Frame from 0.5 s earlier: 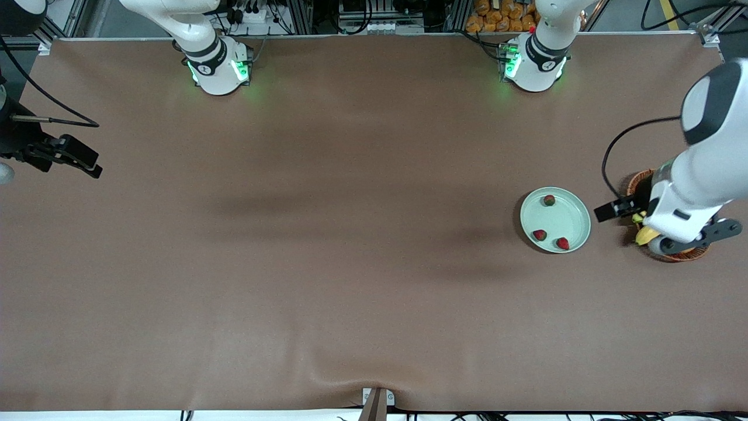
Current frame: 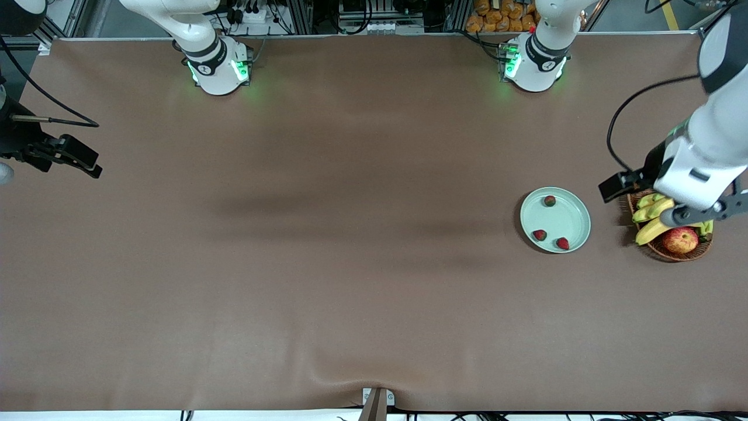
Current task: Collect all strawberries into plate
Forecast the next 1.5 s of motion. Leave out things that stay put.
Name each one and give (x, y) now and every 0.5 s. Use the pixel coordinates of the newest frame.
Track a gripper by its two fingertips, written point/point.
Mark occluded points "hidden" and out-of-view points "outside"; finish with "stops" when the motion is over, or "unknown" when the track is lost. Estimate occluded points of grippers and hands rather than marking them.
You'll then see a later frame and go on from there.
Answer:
robot's left gripper: (607, 198)/(653, 187) (633, 174)/(682, 163) (651, 146)/(699, 141) (648, 131)/(696, 126)

